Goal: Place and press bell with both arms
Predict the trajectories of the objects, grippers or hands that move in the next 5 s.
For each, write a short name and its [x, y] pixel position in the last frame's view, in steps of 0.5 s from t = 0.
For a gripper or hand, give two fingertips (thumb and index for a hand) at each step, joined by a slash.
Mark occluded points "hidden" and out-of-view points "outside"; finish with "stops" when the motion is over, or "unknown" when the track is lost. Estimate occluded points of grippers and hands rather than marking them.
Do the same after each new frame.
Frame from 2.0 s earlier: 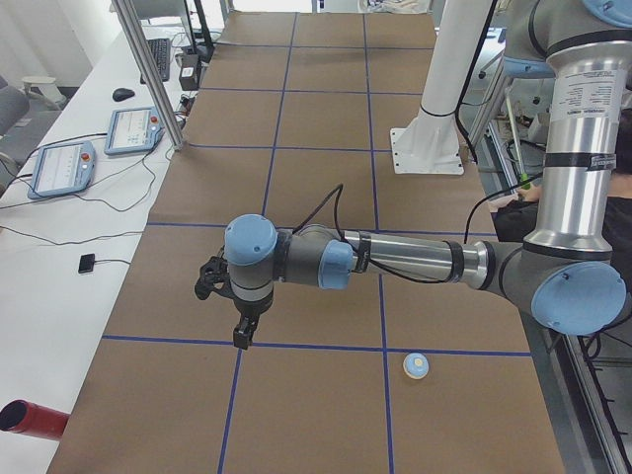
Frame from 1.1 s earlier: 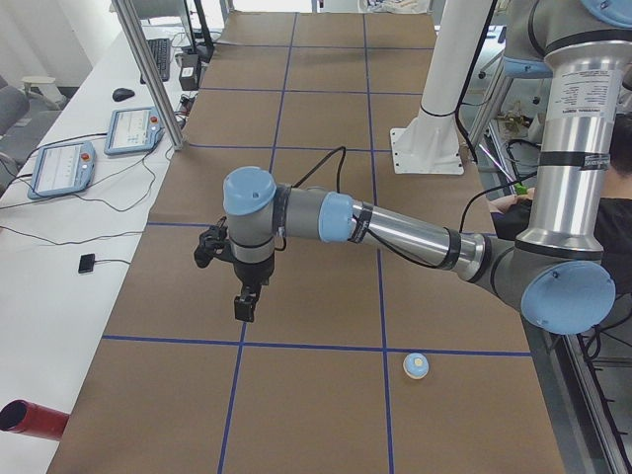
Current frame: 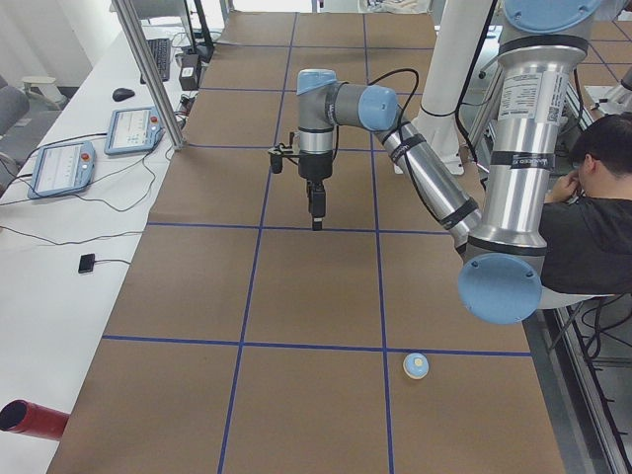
small blue bell: [416, 365] [416, 365] [416, 365] [416, 365] [416, 365] [416, 365] [416, 365] [416, 365] [416, 365] [416, 365] [409, 349]
seated person's hand: [576, 184]/[577, 172] [574, 181]/[574, 168] [572, 179]/[572, 165] [570, 178]/[570, 163] stops
robot's left gripper: [315, 232]/[312, 214] [348, 228]/[333, 220] [388, 249]/[363, 248] [409, 278]/[379, 279] [431, 313]/[399, 313] [438, 322]/[406, 323] [435, 335]/[403, 335] [434, 349]/[401, 349] [434, 360]/[401, 360] [434, 370]/[402, 370] [430, 374]/[407, 374]

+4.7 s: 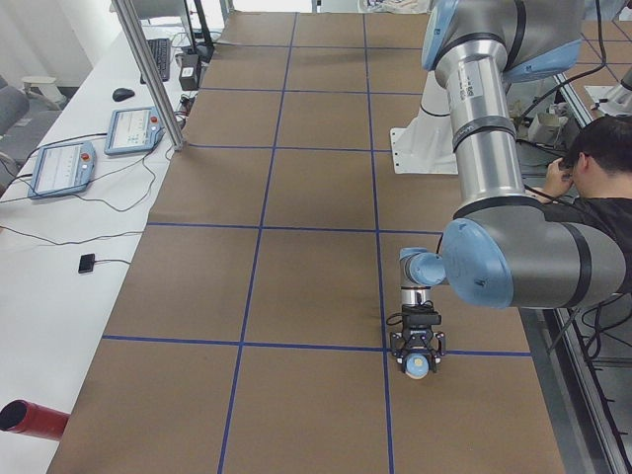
small blue bell: [416, 365] [404, 335] [393, 305] [371, 267] [323, 213] [299, 177] [277, 143] stops
seated person's hand: [570, 177]/[567, 161] [569, 176]/[566, 161] [568, 176]/[565, 160] [555, 182]/[551, 169] [517, 202]/[507, 199] [515, 204]/[504, 201] stops
robot's left gripper: [433, 372]/[403, 371] [433, 370]/[409, 370] [429, 328]/[405, 328] [379, 273]/[359, 272] [329, 224]/[315, 218] [292, 168]/[289, 159] [272, 150]/[275, 138] [264, 139]/[268, 128] [265, 146]/[269, 135] [268, 149]/[272, 138] [269, 149]/[275, 134]

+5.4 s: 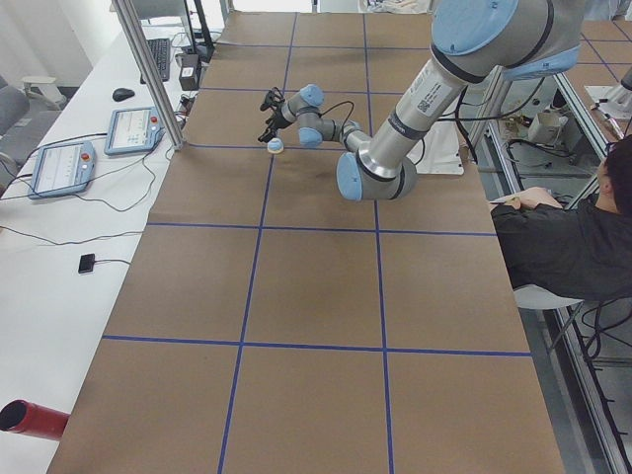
robot's left gripper: [260, 140]/[267, 125] [235, 144]/[245, 129] [213, 184]/[227, 168] [202, 245]/[222, 225] [200, 292]/[224, 270] [217, 303]/[240, 279] [222, 302]/[244, 277] [222, 302]/[245, 278] [223, 303]/[245, 278] [226, 306]/[247, 282] [226, 307]/[248, 282]
robot's right gripper: [317, 1]/outside [309, 2]/outside [293, 21]/[291, 13] [279, 45]/[279, 36] [270, 75]/[272, 69] [270, 96]/[270, 96] [271, 118]/[271, 118] [273, 130]/[273, 130] [274, 135]/[274, 135] stops

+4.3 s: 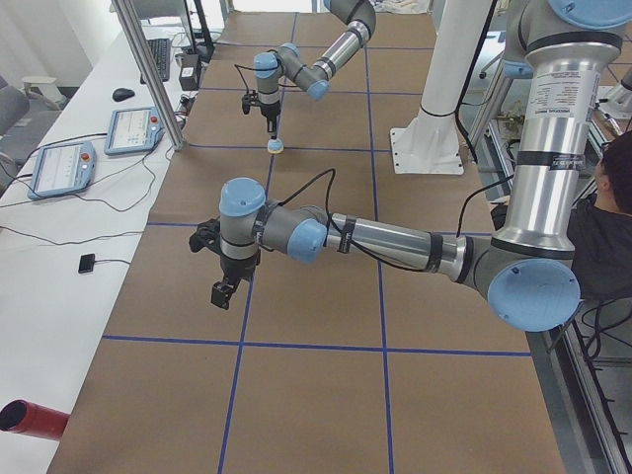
robot's left gripper: [225, 306]/[247, 281] [226, 307]/[248, 282] [226, 307]/[248, 282] [235, 316]/[256, 290] [249, 340]/[270, 309] [265, 357]/[282, 322] [267, 358]/[282, 323] [267, 358]/[282, 322] [271, 361]/[286, 325] [283, 358]/[295, 321] [291, 349]/[302, 313]
robot's right gripper: [275, 137]/[275, 137] [276, 138]/[276, 138] [270, 129]/[270, 129] [273, 92]/[275, 83] [285, 50]/[283, 39] [303, 20]/[301, 11] [320, 10]/[319, 3] [323, 8]/[322, 0] stops

